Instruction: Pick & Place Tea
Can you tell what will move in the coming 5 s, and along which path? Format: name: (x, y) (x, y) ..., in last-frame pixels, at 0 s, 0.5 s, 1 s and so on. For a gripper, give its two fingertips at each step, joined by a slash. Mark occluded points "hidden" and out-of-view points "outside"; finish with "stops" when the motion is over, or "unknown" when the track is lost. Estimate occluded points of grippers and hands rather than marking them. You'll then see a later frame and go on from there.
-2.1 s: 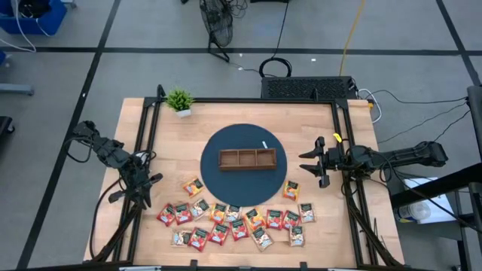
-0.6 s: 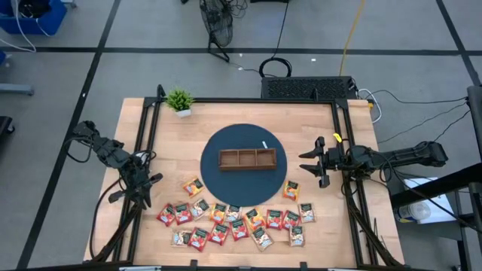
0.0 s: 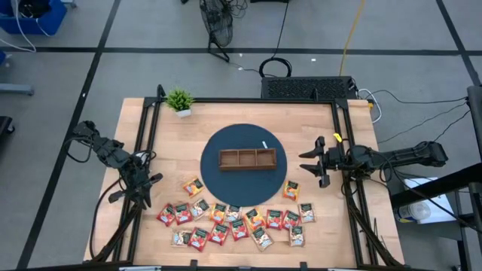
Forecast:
yellow tea packet: (291, 190) (291, 190) (291, 190) (291, 190) hidden hidden (291, 187) (283, 186) (268, 182) (253, 179) (250, 174)
robot's right gripper: (299, 165)/(298, 157) (305, 162)/(303, 154) (285, 189)/(285, 180) (295, 204)/(296, 192) (292, 197)/(294, 186) (298, 195)/(298, 193) (297, 196)/(297, 196) (278, 174)/(278, 174) (262, 171)/(262, 170) (252, 181)/(252, 181) (253, 179)/(253, 179)

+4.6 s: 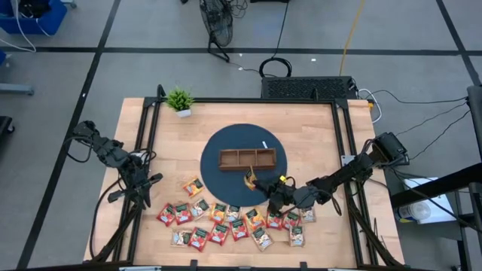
yellow tea packet: (250, 178) (250, 173) (250, 168) (249, 163) (250, 161) (251, 150) (252, 141) stops
robot's left gripper: (150, 210)/(146, 212) (158, 203)/(154, 206) (170, 177)/(168, 181) (200, 154)/(200, 158) (223, 144)/(228, 157) (233, 143)/(236, 155) (241, 136)/(245, 148) (244, 128)/(248, 138) (245, 129)/(249, 139) (246, 130)/(249, 139) (248, 136)/(248, 136)
robot's right gripper: (252, 182)/(252, 182) (253, 179)/(253, 179) (252, 174)/(252, 174) (251, 167)/(251, 167) (251, 167)/(251, 167) (252, 159)/(252, 158) (255, 140)/(255, 140) stops

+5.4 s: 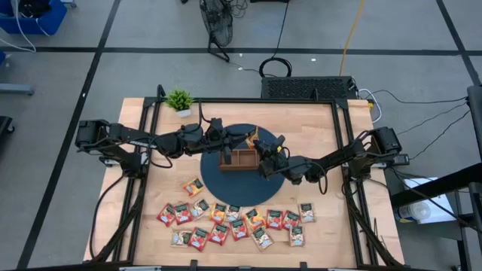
yellow tea packet: (252, 138) (252, 139) (252, 139) (240, 154) (231, 160) (222, 166) (227, 170) (229, 161) (230, 155) stops
robot's left gripper: (247, 134)/(248, 136) (247, 131)/(248, 136) (248, 135)/(248, 135) (237, 151)/(237, 151) (223, 155)/(223, 155) (219, 163)/(219, 163) (223, 175)/(223, 175) (228, 159)/(228, 159) (227, 154)/(227, 154) (226, 152)/(226, 152) (225, 144)/(225, 147)
robot's right gripper: (253, 140)/(253, 140) (252, 141)/(252, 141) (252, 142)/(252, 141) (253, 151)/(255, 148) (257, 164)/(257, 160) (268, 166)/(268, 162) (273, 166)/(273, 162) stops

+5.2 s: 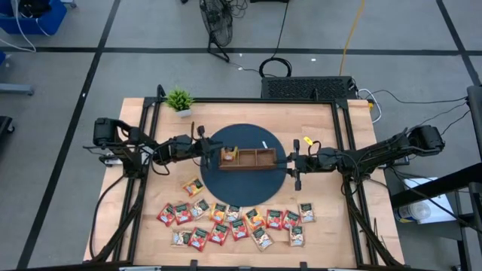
robot's left gripper: (225, 144)/(225, 147) (230, 145)/(230, 148) (233, 154)/(233, 155) (231, 162)/(231, 162) (231, 162)/(231, 162) (231, 152)/(231, 153) (230, 145)/(230, 145) (229, 135)/(231, 144) (228, 130)/(229, 141) (227, 136)/(228, 147) (227, 140)/(227, 147)

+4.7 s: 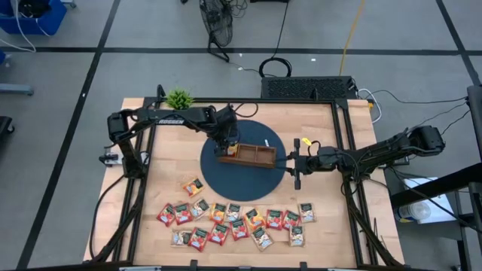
robot's left gripper: (228, 136)/(228, 147) (227, 142)/(227, 144) (228, 141)/(228, 141) (230, 139)/(230, 139) (228, 141)/(228, 141) (228, 141)/(228, 141) (228, 136)/(228, 136) (229, 134)/(229, 137) (230, 150)/(230, 150) stops

